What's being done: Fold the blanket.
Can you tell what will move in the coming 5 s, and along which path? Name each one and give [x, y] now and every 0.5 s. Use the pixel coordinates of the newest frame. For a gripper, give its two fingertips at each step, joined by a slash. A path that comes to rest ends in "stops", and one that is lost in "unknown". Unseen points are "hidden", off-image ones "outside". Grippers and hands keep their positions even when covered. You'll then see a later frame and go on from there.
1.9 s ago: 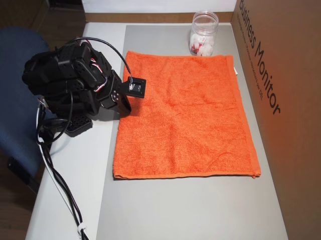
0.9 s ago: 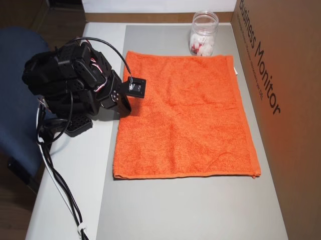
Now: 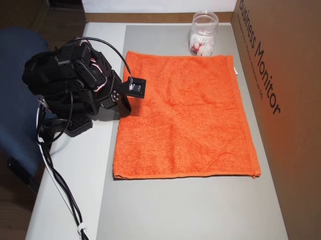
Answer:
black gripper: [129, 113]/[128, 110] [132, 105]/[131, 102] [131, 90]/[131, 87] [121, 75]/[121, 72] [119, 56]/[118, 53] [118, 46]/[112, 42] [124, 47]/[114, 43] [127, 46]/[114, 43] [129, 46]/[116, 44] [132, 47]/[120, 46] [132, 54]/[120, 53]

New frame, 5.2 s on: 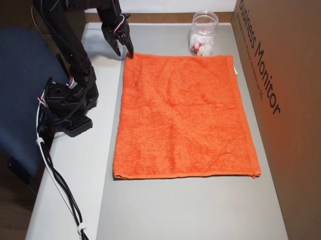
black gripper: [132, 57]/[120, 56] [133, 58]/[121, 58] [135, 61]/[124, 60] [137, 62]/[125, 60] [136, 61]/[127, 60] [134, 60]/[129, 59] [135, 62]/[132, 61] [141, 52]/[138, 52] [144, 45]/[141, 44] [151, 46]/[148, 44] [165, 51]/[162, 49]

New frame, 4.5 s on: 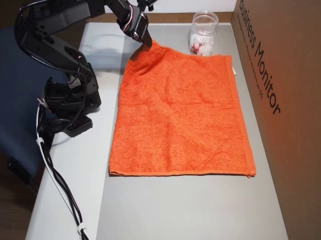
orange towel: [181, 115] [182, 117] [184, 120] [188, 126] [196, 133] [201, 137] [204, 141] [205, 144] [204, 146] [204, 147] [205, 150]
black gripper: [151, 46]/[148, 44] [165, 51]/[162, 49] [178, 55]/[176, 53] [199, 65]/[197, 61] [226, 65]/[224, 61] [246, 91]/[245, 86] [256, 107]/[254, 102] [257, 129]/[255, 122] [253, 154]/[251, 144] [252, 159]/[250, 148] [251, 170]/[253, 152]

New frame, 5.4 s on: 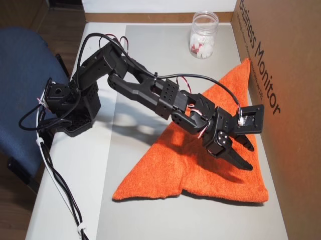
black gripper: [252, 169]/[253, 150] [243, 157]/[245, 139] [225, 142]/[232, 121] [197, 149]/[208, 128] [168, 136]/[180, 115] [146, 140]/[159, 121] [126, 148]/[136, 136] [111, 151]/[121, 148] [109, 163]/[117, 163] [114, 174]/[122, 173] [118, 178]/[127, 178]

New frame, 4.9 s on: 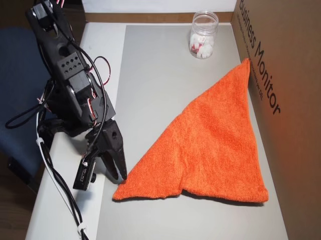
orange towel: [206, 151] [206, 151] [206, 151] [206, 151] [205, 151] [198, 152] [192, 153] [195, 152] [201, 148] [206, 142] [204, 130]
black gripper: [117, 179]/[125, 179] [122, 175]/[131, 175] [124, 181]/[134, 181] [126, 184]/[136, 185] [124, 185]/[134, 185] [117, 179]/[127, 178] [111, 176]/[121, 176] [121, 170]/[132, 169] [135, 148]/[147, 145] [152, 118]/[164, 111] [164, 91]/[172, 81]

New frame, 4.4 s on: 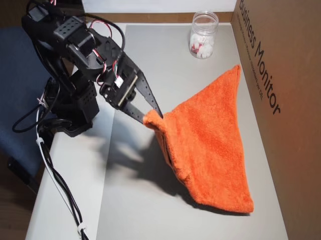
orange towel: [207, 145] [204, 132] [202, 120] [199, 108] [201, 125] [203, 121] [204, 116] [203, 118] [203, 120] [206, 118] [208, 115]
black gripper: [149, 124]/[162, 118] [161, 96]/[170, 87] [173, 69]/[178, 56] [185, 42]/[186, 26] [205, 61]/[208, 49] [225, 58]/[227, 49] [232, 50]/[230, 43] [226, 49]/[224, 45] [226, 59]/[223, 55] [223, 61]/[220, 57] [220, 61]/[218, 57]

